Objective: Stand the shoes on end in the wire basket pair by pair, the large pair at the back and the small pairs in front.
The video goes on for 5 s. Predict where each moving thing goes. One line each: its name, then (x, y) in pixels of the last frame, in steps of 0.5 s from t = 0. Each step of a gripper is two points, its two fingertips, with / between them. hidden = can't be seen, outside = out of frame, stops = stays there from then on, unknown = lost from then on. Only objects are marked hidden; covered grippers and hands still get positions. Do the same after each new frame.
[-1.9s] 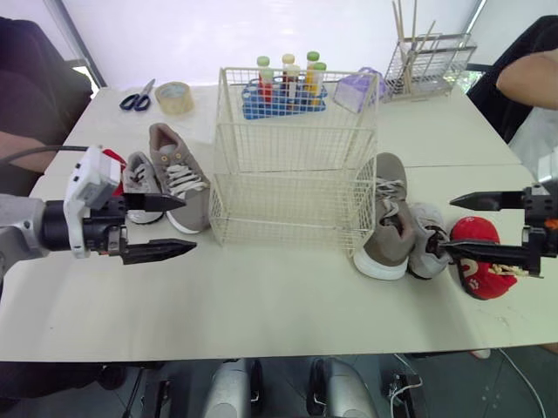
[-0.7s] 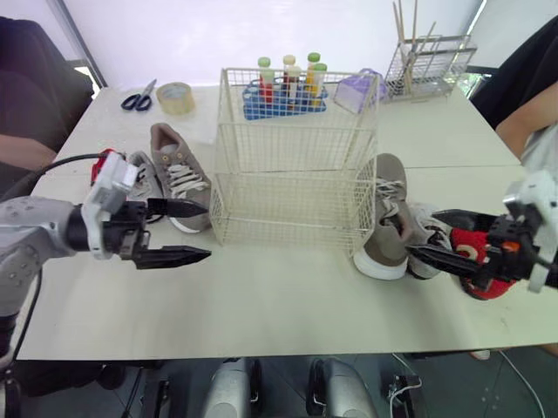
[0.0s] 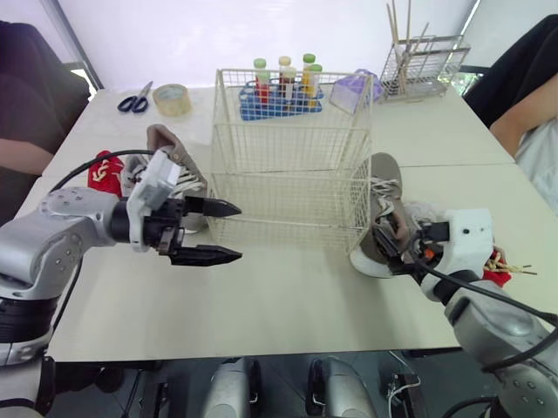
large grey sneaker: (381, 217) (376, 215) (373, 215) (401, 172) (450, 68) (378, 40) (309, 61) (300, 73) (304, 81) (304, 59) (302, 30)
large grey sneaker: (178, 180) (173, 182) (173, 182) (173, 182) (170, 182) (165, 183) stops
white wire basket: (291, 162) (285, 163) (285, 163) (285, 163) (283, 161) (278, 161) stops
small white shoe with brown laces: (422, 239) (416, 237) (414, 237) (413, 230) (413, 226) (410, 223) stops
left gripper: (242, 212)/(242, 255) (244, 208)/(248, 253) (243, 205)/(249, 248) (248, 197)/(255, 241) (253, 166)/(261, 206) (209, 93)/(220, 115) (181, 68)/(193, 71) (184, 74)/(198, 73) (193, 83)/(208, 83) (200, 77)/(214, 73) (207, 67)/(219, 59)
right gripper: (406, 218)/(374, 226) (390, 222)/(359, 233) (385, 226)/(375, 230) (409, 194)/(395, 207) (489, 69)/(470, 78) (446, 20)/(432, 43) (386, 49)/(379, 74) (373, 52)/(366, 87) (370, 45)/(363, 93) (370, 29)/(361, 63) (370, 11)/(360, 24)

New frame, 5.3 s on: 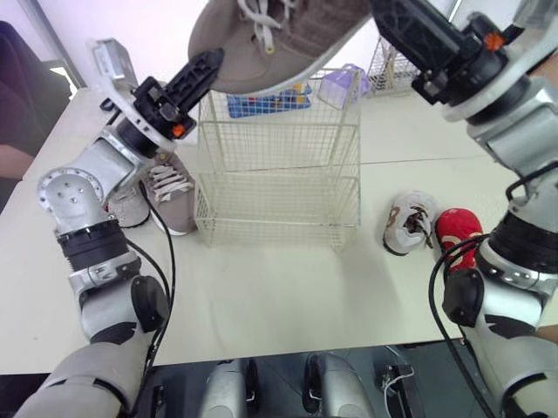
large grey sneaker: (301, 13) (297, 14) (288, 17) (299, 20) (336, 28) (327, 57) (327, 77) (333, 79) (338, 81) (341, 86) (340, 94)
white wire basket: (276, 161) (276, 161) (276, 161) (276, 161) (277, 159) (280, 159) (295, 158) (297, 157) (300, 156) (300, 158) (296, 164)
left gripper: (211, 61)/(222, 50) (213, 70)/(224, 60) (218, 77)/(229, 68) (217, 97)/(229, 91) (198, 126)/(210, 126) (207, 125)/(219, 126) (215, 124)/(228, 125) (230, 138)/(246, 146) (245, 152)/(263, 167) (253, 154)/(272, 173) (250, 139)/(270, 158)
right gripper: (371, 0)/(359, 0) (352, 0)/(340, 0) (344, 0)/(331, 0) (353, 0)/(340, 0) (378, 6)/(363, 12) (350, 35)/(339, 72) (348, 60)/(337, 95) (352, 66)/(341, 97) (357, 71)/(345, 98) (359, 78)/(346, 103) (358, 87)/(345, 113)

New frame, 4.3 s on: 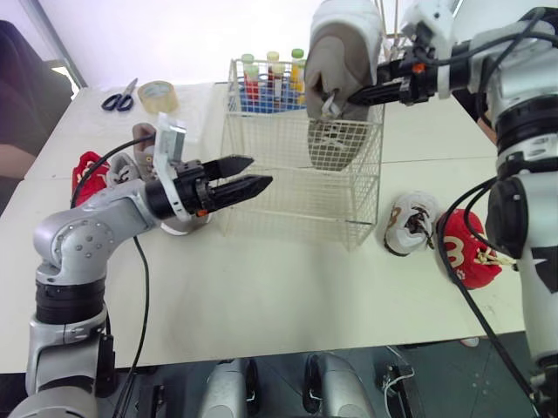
large grey sneaker: (342, 83) (340, 91) (339, 99) (341, 105) (344, 108) (344, 106) (341, 105) (341, 105) (344, 105) (337, 97) (336, 95)
white wire basket: (302, 156) (297, 161) (293, 167) (292, 173) (293, 176) (293, 176) (291, 176) (291, 176) (294, 176) (296, 170) (297, 168)
left gripper: (254, 160)/(273, 179) (251, 145)/(271, 164) (249, 130)/(268, 149) (251, 145)/(271, 166) (257, 162)/(275, 186) (249, 154)/(267, 178) (209, 122)/(229, 140) (158, 98)/(175, 103) (201, 146)/(211, 146) (208, 154)/(217, 155) (175, 140)/(183, 142)
right gripper: (359, 75)/(347, 99) (358, 84)/(345, 109) (358, 92)/(344, 118) (362, 98)/(348, 124) (374, 96)/(362, 129) (405, 97)/(389, 134) (430, 117)/(407, 140) (420, 135)/(408, 139) (389, 131)/(379, 137) (378, 113)/(368, 116) (393, 108)/(384, 111)

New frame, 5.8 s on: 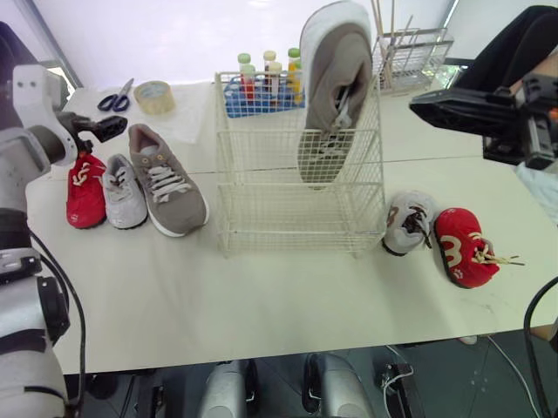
large grey sneaker: (336, 93) (337, 93) (338, 93) (336, 93) (339, 92) (342, 92) (347, 92) (352, 93) (352, 93) (352, 96) (337, 108)
large grey sneaker: (167, 181) (168, 181) (167, 181) (161, 166) (171, 76) (187, 5) (229, 9) (270, 13) (277, 19) (279, 61) (273, 89)
white wire basket: (300, 165) (301, 165) (302, 165) (300, 164) (303, 164) (305, 164) (310, 164) (314, 164) (314, 164) (312, 165) (307, 172)
left gripper: (121, 118)/(128, 121) (134, 132)/(141, 134) (144, 144)/(151, 148) (139, 148)/(148, 161) outside outside outside (240, 0)/(266, 0) (237, 0)/(260, 0) (238, 0)/(255, 0) (245, 52)/(256, 64)
right gripper: (418, 98)/(409, 104) (403, 104)/(395, 111) (392, 108)/(384, 116) (393, 109)/(385, 117) (394, 112)/(386, 120) (395, 115)/(387, 123) (394, 121)/(387, 128) (394, 126)/(387, 133) (405, 128)/(397, 134) (399, 128)/(392, 134) (396, 131)/(389, 138)

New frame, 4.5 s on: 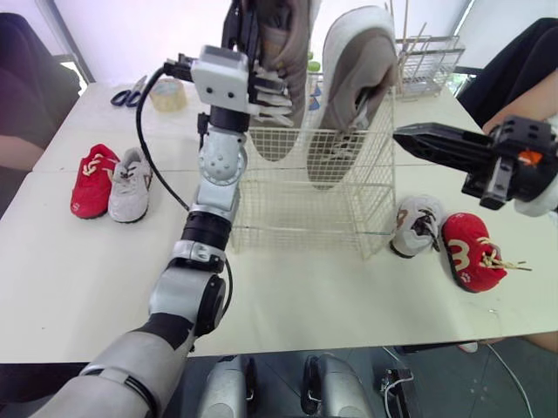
large grey sneaker: (352, 96) (337, 108) (343, 106) (349, 104) (353, 100) (356, 97) (350, 96) (346, 96) (346, 96) (341, 95) (340, 95)
large grey sneaker: (279, 61) (273, 89) (268, 97) (263, 103) (265, 98) (265, 95) (259, 95) (255, 95) (255, 95) (250, 96) (248, 96)
small white shoe with brown laces: (418, 226) (412, 227) (415, 228) (417, 228) (420, 228) (421, 227) (418, 225) (416, 224) (414, 223) (422, 208) (496, 62)
left gripper: (238, 0)/(255, 0) (245, 52)/(256, 64) (223, 81)/(254, 95) (203, 102)/(250, 120) (196, 107)/(235, 132) (220, 154)/(228, 184) (247, 163)/(250, 192) (254, 162)/(259, 192) (258, 162)/(265, 193) (257, 158)/(265, 188) (264, 110)/(267, 129)
right gripper: (399, 128)/(392, 134) (396, 131)/(389, 138) (389, 132)/(382, 139) (385, 134)/(378, 141) (404, 142)/(394, 152) (450, 176)/(427, 194) (443, 216)/(406, 226) (415, 221)/(390, 235) (406, 219)/(392, 234) (418, 212)/(404, 214) (510, 63)/(492, 73)

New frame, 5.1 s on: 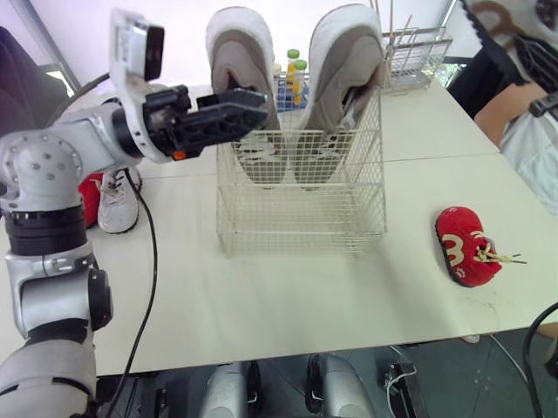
small white shoe with brown laces: (514, 26) (372, 65) (307, 116) (299, 109) (303, 60) (310, 36) (319, 44) (328, 57) (345, 86) (362, 115) (358, 144)
left gripper: (266, 98)/(268, 115) (233, 78)/(248, 81) (230, 88)/(249, 86) (237, 106)/(256, 104) (243, 70)/(260, 58) (252, 56)/(269, 40) (260, 68)/(277, 54) (257, 76)/(273, 66) (249, 95)/(262, 92) (241, 114)/(252, 118) (240, 119)/(250, 127)
right gripper: (532, 26)/(513, 39) (416, 70)/(393, 97) (367, 103)/(345, 146) (357, 96)/(340, 146) (374, 89)/(361, 107) (373, 61)/(362, 54) (358, 22)/(349, 8) (364, 26)/(360, 23) (368, 48)/(371, 62) (373, 70)/(382, 102) (361, 103)/(374, 135)

